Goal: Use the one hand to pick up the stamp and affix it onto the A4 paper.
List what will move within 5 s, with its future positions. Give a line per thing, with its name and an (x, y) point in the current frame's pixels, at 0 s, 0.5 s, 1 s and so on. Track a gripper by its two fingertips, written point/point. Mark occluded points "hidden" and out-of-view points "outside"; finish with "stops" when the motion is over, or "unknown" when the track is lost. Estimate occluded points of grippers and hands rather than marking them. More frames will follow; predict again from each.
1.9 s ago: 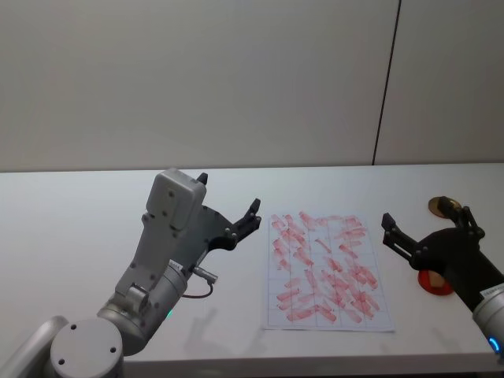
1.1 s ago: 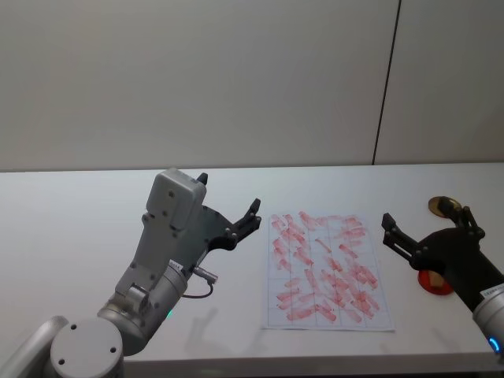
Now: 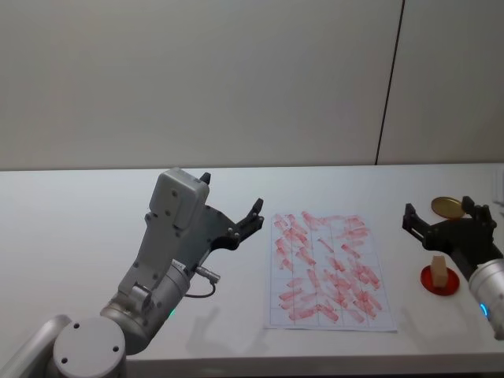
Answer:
wooden stamp: (438, 272) (438, 272) (438, 272) (438, 272) (438, 272) (439, 271) (441, 270) (443, 266) (439, 233) (417, 197) (374, 220)
robot's right gripper: (407, 211)/(460, 203) (423, 223)/(475, 220) (424, 236)/(474, 236) (418, 250)/(467, 249) (420, 264)/(461, 263) (431, 274)/(451, 273) (437, 277)/(448, 277) (438, 276)/(450, 276) (436, 237)/(448, 238) (410, 201)/(421, 201) (367, 224)/(378, 222)

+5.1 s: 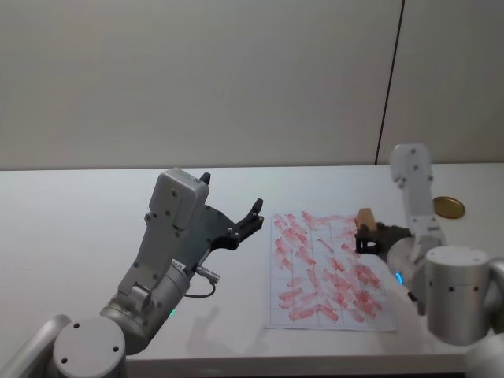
wooden stamp: (365, 225) (346, 252) (333, 262) (327, 264) (325, 263) (326, 253) (332, 227) (353, 215) (395, 222) (421, 240) (436, 256)
robot's right gripper: (360, 231)/(371, 230) (342, 255)/(352, 253) (329, 265)/(339, 263) (323, 270)/(332, 268) (320, 274)/(330, 272) (317, 269)/(326, 268) (318, 237)/(328, 238) (343, 210)/(353, 211) (392, 221)/(403, 222) (413, 248)/(424, 249) (427, 264)/(438, 266)

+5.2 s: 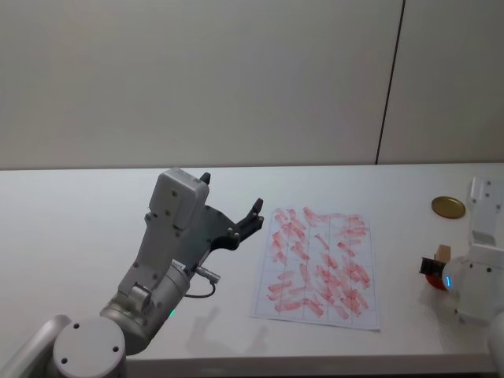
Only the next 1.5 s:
robot's right gripper: (432, 266)/(443, 268) (429, 261)/(455, 267) (417, 235)/(463, 245) (423, 206)/(471, 213)

